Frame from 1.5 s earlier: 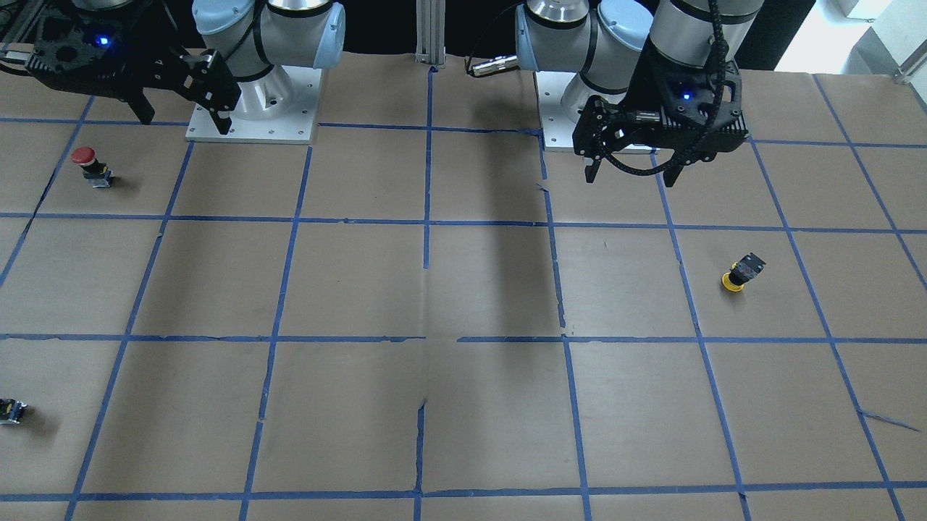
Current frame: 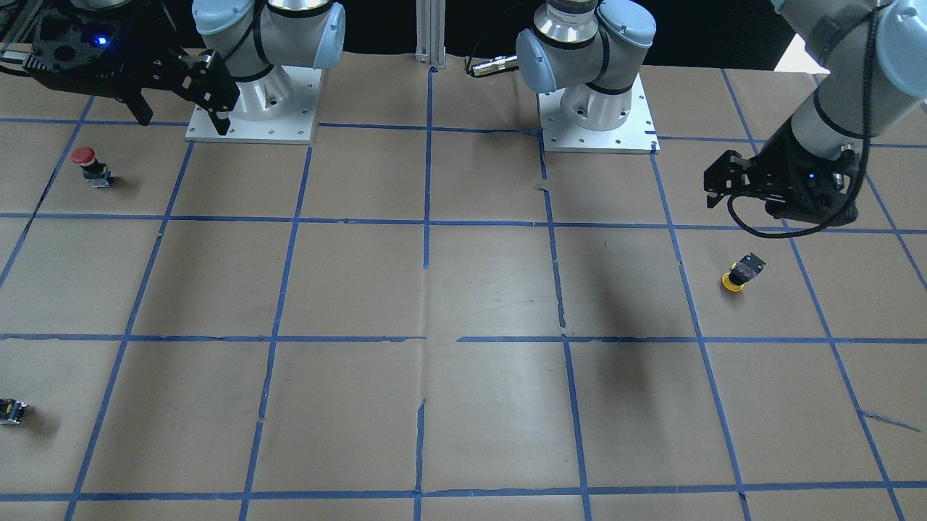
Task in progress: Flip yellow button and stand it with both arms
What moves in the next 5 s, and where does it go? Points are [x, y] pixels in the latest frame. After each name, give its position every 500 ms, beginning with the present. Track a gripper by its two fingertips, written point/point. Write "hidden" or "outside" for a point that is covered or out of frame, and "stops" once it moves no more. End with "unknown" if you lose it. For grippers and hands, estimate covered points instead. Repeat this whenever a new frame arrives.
yellow push button: [743, 272] [743, 272] [743, 272] [743, 272] [743, 272] [743, 272] [741, 274] [720, 275] [626, 243] [531, 212] [465, 175]
robot's left gripper: [770, 213]/[709, 203] [815, 259]/[760, 236] [794, 280]/[749, 247] [768, 281]/[728, 249] [771, 283]/[731, 250] [768, 282]/[730, 252] [757, 274]/[739, 261] [744, 279]/[724, 264] [691, 268]/[669, 248] [561, 229]/[540, 204] [476, 178]/[459, 146]
robot's right gripper: [226, 136]/[156, 127] [225, 134]/[154, 125] [225, 134]/[154, 124] [230, 128]/[160, 119] [232, 125]/[162, 116] [234, 124]/[164, 115] [230, 126]/[161, 116] [228, 128]/[159, 117] [248, 132]/[200, 110] [256, 142]/[244, 106] [269, 161]/[281, 109]

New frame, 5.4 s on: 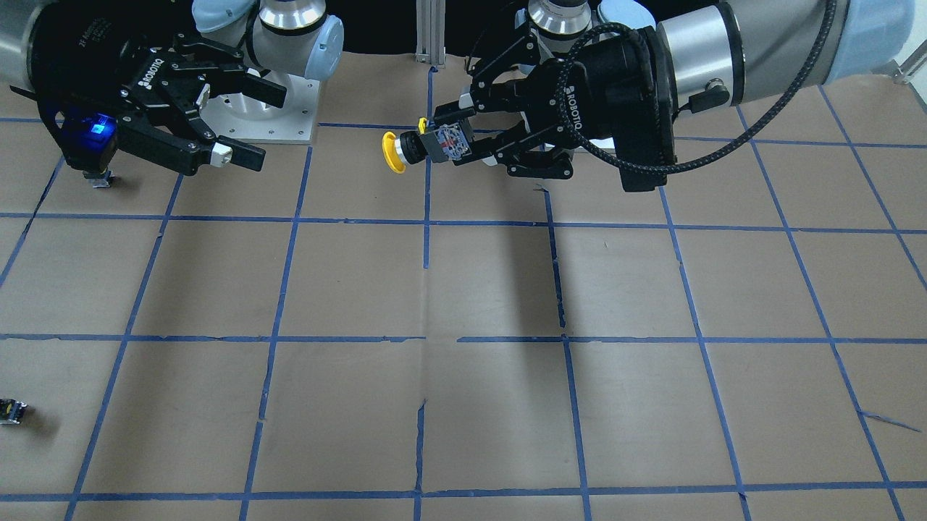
yellow push button: [427, 145] [398, 123] [362, 80] [353, 56] [350, 48] [351, 47] [351, 46] [349, 49] [316, 86] [284, 123] [249, 159]
robot's left gripper: [442, 146]/[427, 112] [414, 127]/[397, 89] [389, 92]/[374, 51] [380, 69]/[368, 25] [378, 67]/[368, 22] [379, 68]/[369, 22] [379, 68]/[369, 23] [386, 74]/[370, 7] [416, 99]/[391, 3] [489, 183]/[440, 131] [588, 223]/[522, 209]
robot's right gripper: [271, 163]/[293, 102] [279, 152]/[309, 85] [309, 138]/[336, 69] [304, 124]/[335, 54] [305, 92]/[338, 24] [312, 82]/[341, 23] [329, 69]/[344, 39] [327, 69]/[342, 38] [305, 82]/[322, 50] [234, 137]/[255, 108] [229, 173]/[233, 154]

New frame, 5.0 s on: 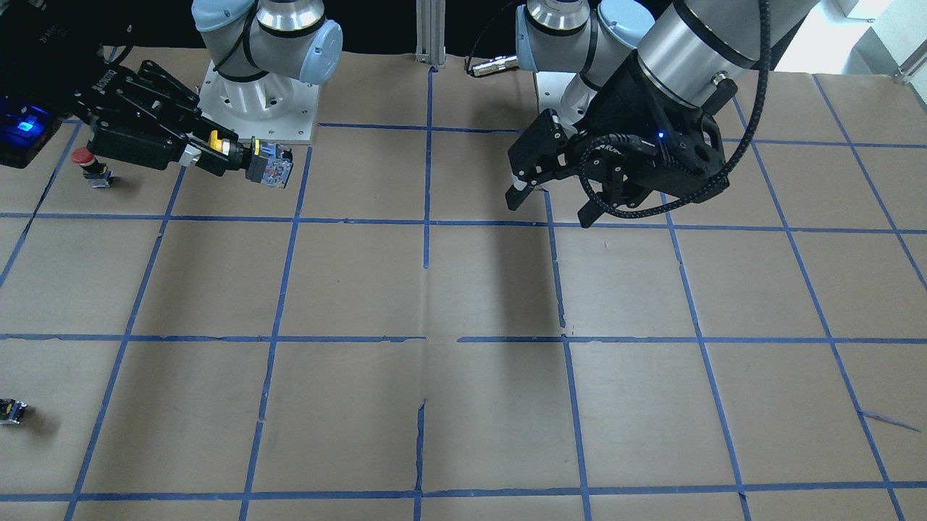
yellow push button: [253, 158] [183, 180] [113, 203] [63, 226] [43, 244] [42, 256] [50, 264] [55, 264] stops
robot's left gripper: [582, 223]/[516, 208] [659, 227]/[587, 222] [676, 220]/[604, 214] stops
robot's right gripper: [231, 173]/[236, 153] [189, 166]/[169, 161] [121, 186]/[93, 194] [76, 217]/[50, 233] [48, 235]/[27, 254] [49, 245]/[32, 266] [61, 253]/[47, 274] [61, 249]/[48, 270] [63, 249]/[50, 270] [66, 251]/[53, 272] [68, 242]/[44, 280]

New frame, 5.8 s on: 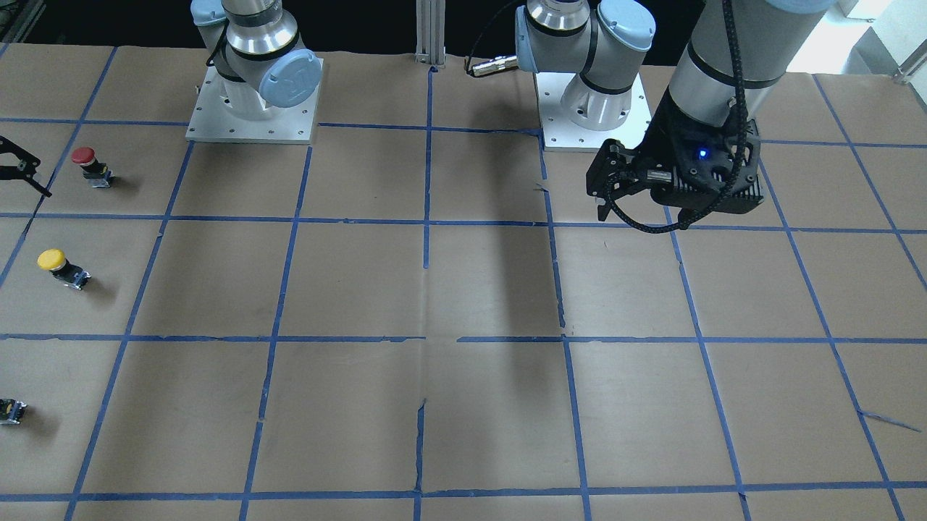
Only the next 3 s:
robot's left gripper: [677, 225]/[604, 217] [676, 225]/[604, 217] [677, 225]/[604, 217] [677, 225]/[604, 218] [678, 226]/[605, 219] [669, 206]/[598, 197] [664, 196]/[594, 187]
robot's right gripper: [51, 202]/[3, 245] [108, 192]/[43, 216] [203, 153]/[143, 148] [210, 120]/[147, 106] [249, 136]/[184, 125] [257, 130]/[192, 119] [257, 127]/[191, 116]

